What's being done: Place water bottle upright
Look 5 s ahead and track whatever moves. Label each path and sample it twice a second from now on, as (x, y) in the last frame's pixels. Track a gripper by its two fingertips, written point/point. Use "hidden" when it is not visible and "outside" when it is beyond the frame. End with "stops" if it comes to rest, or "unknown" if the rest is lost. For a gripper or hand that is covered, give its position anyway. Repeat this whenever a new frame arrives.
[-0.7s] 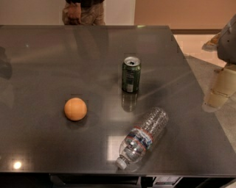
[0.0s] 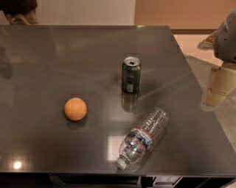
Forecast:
clear plastic water bottle: (143, 137) (143, 137) (143, 137) (143, 137) (143, 137) (143, 137) (143, 138) (143, 138) (142, 132) (145, 121) (141, 112)
robot gripper: (198, 47)/(205, 109) (171, 52)/(188, 114) (151, 65)/(181, 127) (133, 83)/(178, 145) (123, 98)/(176, 156) (117, 112)/(175, 164) (121, 125)/(164, 162) (128, 133)/(153, 155) (128, 128)/(149, 149) (130, 113)/(146, 137) (130, 99)/(140, 125)

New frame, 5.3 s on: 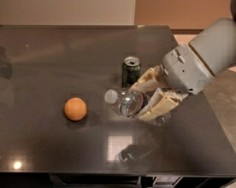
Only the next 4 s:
clear plastic water bottle: (137, 107) (127, 98) (122, 90) (126, 92) (129, 96) (131, 100) (132, 102) stops
robot gripper: (129, 91)/(136, 119) (122, 80)/(125, 109) (120, 72)/(119, 99) (125, 75)/(123, 100) (131, 80)/(128, 104) (133, 85)/(130, 108) (134, 87)/(131, 110) (135, 88)/(131, 111) (135, 89)/(132, 113)

